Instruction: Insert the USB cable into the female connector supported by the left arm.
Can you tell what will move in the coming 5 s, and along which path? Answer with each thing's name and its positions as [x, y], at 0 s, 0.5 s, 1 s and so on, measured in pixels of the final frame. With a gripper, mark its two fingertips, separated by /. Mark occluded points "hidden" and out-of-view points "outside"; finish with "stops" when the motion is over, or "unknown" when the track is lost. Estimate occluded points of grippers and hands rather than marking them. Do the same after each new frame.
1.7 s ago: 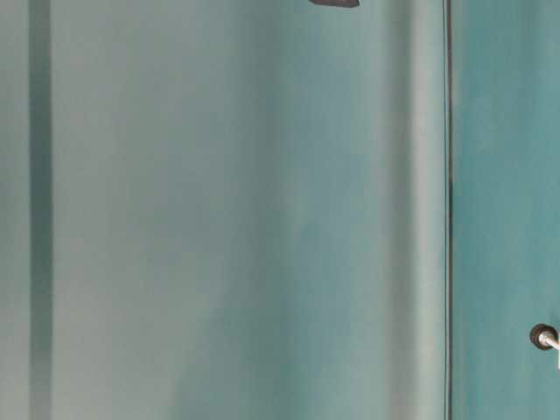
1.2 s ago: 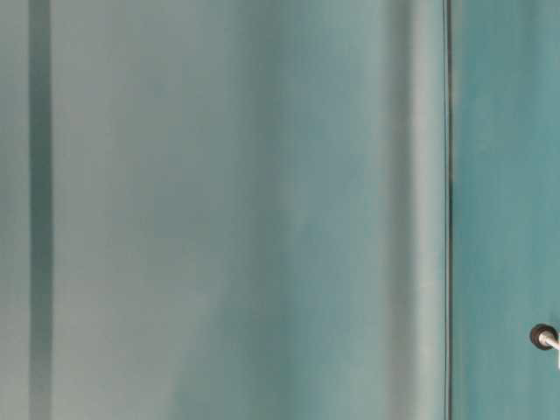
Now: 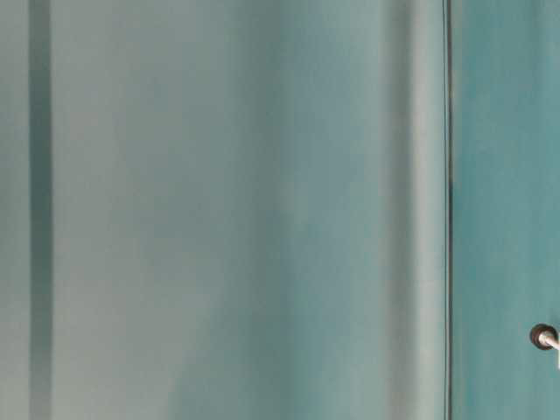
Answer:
black USB cable: hidden hidden [523, 86] [537, 145] [546, 192] [553, 228] hidden hidden hidden hidden hidden
left gripper: outside outside [527, 109]/[518, 115] [541, 180]/[533, 186] [551, 220]/[545, 225] [558, 245]/[554, 249] outside outside outside outside outside
right gripper: outside outside outside [545, 414]/[538, 411] [552, 402]/[547, 399] [558, 390]/[556, 386] [558, 390]/[558, 385] [558, 389]/[558, 384] [558, 387]/[558, 381] outside outside

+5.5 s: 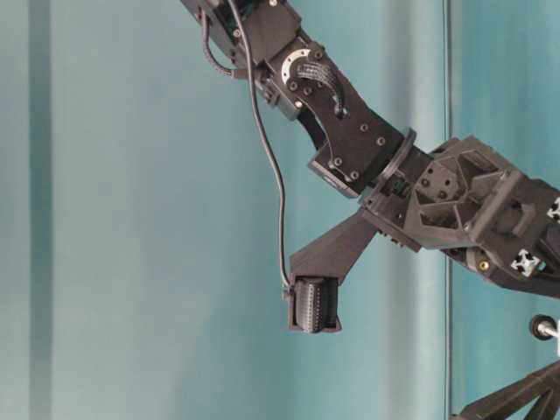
USB hub with black knob: [546, 331] [546, 331] [546, 330] [546, 329] [546, 328] [546, 323] [546, 316] [547, 310] [547, 304] [547, 300] [547, 297]

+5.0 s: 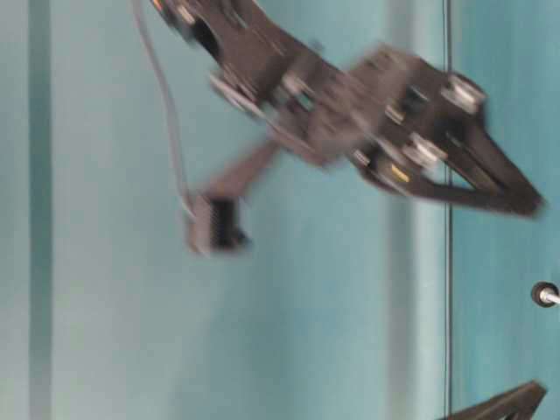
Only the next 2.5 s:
left gripper: [540, 206]/[530, 212] [372, 108]/[361, 116] [257, 37]/[248, 40] outside outside outside

